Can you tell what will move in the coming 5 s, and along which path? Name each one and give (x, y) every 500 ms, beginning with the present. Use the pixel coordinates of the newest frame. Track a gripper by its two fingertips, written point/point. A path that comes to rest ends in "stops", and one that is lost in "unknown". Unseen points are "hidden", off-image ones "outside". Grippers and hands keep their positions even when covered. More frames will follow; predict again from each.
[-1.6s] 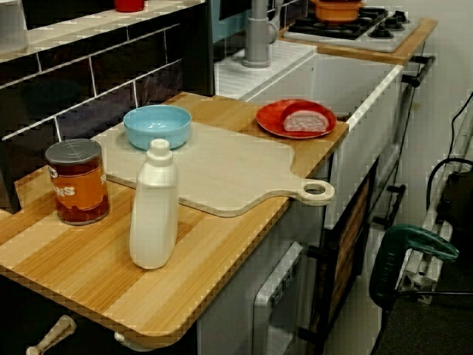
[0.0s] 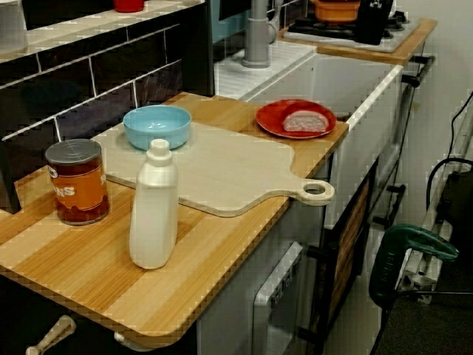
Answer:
red and pink toy ham: (305, 118) (305, 118) (305, 118) (305, 118) (305, 118) (305, 118) (305, 118) (305, 118) (303, 112) (299, 98) (294, 83)
black robot gripper: (367, 43)/(359, 31) (346, 74)/(340, 60) (328, 97)/(322, 82) (315, 108)/(309, 92) (316, 114)/(311, 99) (311, 119)/(305, 102) (307, 123)/(299, 104) (305, 128)/(294, 107) (301, 124)/(290, 103) (295, 108)/(287, 91) (289, 92)/(284, 79)

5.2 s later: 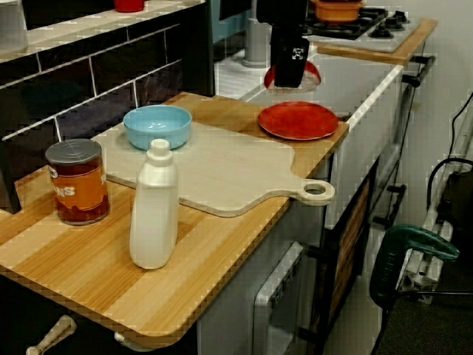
red and pink toy ham: (293, 77) (252, 94) (229, 109) (230, 124) (231, 138) (226, 148) (222, 155) stops
black robot gripper: (287, 86)/(283, 75) (245, 101)/(246, 88) (220, 115)/(224, 101) (221, 129)/(225, 115) (221, 143)/(225, 128) (225, 146)/(229, 126) (234, 140)/(235, 119) (249, 119)/(245, 102) (263, 110)/(244, 96) (271, 106)/(237, 94) (258, 115)/(218, 102)

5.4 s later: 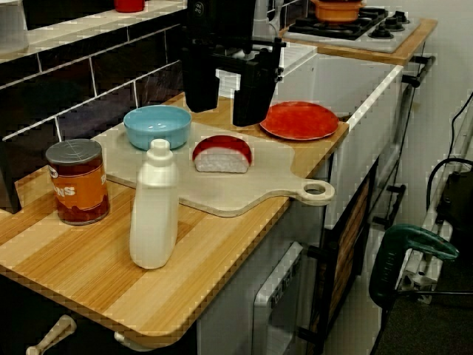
white milk jug: (155, 208) (155, 208) (155, 208) (155, 208) (155, 208) (155, 208) (155, 208) (155, 208) (155, 208) (155, 208) (156, 184)
black robot gripper: (248, 123)/(202, 109) (235, 138)/(186, 122) (221, 153)/(170, 135) (207, 167)/(152, 148) (202, 171)/(146, 151) (199, 171)/(142, 151) (196, 172)/(139, 152) (191, 176)/(134, 156) (186, 184)/(133, 165) (181, 196)/(136, 179) (176, 175)/(139, 160)

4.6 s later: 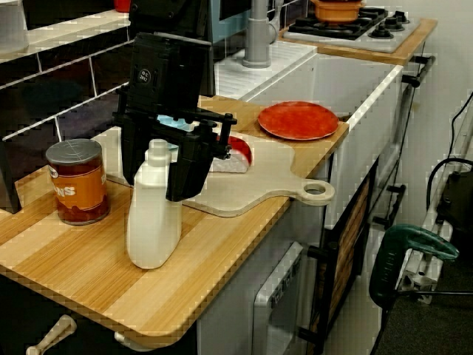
white milk jug: (155, 208) (156, 179) (157, 149) (170, 123) (190, 97) (210, 72) (221, 64) (225, 63) (226, 64) (228, 66) (230, 72)
black robot gripper: (180, 198)/(137, 182) (176, 169)/(140, 154) (172, 140)/(144, 126) (181, 114)/(159, 101) (199, 89)/(183, 78) (217, 64)/(207, 55) (227, 57)/(217, 48) (230, 56)/(221, 48) (231, 58)/(223, 49) (232, 60)/(224, 51) (234, 67)/(227, 57)

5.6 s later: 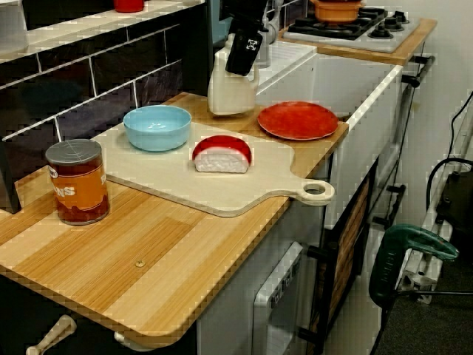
black robot gripper: (236, 74)/(229, 64) (237, 72)/(226, 62) (238, 70)/(223, 59) (237, 64)/(221, 53) (234, 56)/(220, 45) (232, 48)/(218, 36) (223, 42)/(215, 30) (222, 53)/(218, 39) (228, 75)/(226, 58) (232, 96)/(233, 78) (232, 120)/(233, 99)

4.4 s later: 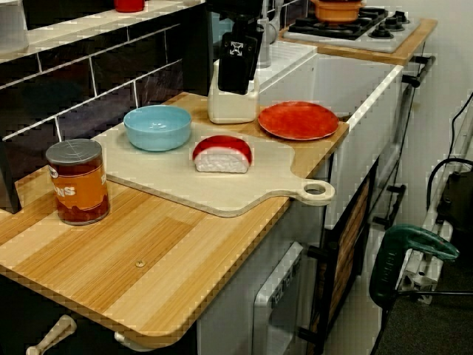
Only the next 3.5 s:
black robot gripper: (232, 92)/(233, 74) (232, 115)/(233, 95) (232, 139)/(233, 116) (230, 147)/(231, 123) (225, 144)/(228, 121) (221, 159)/(225, 134) (223, 162)/(226, 141) (225, 163)/(228, 146)

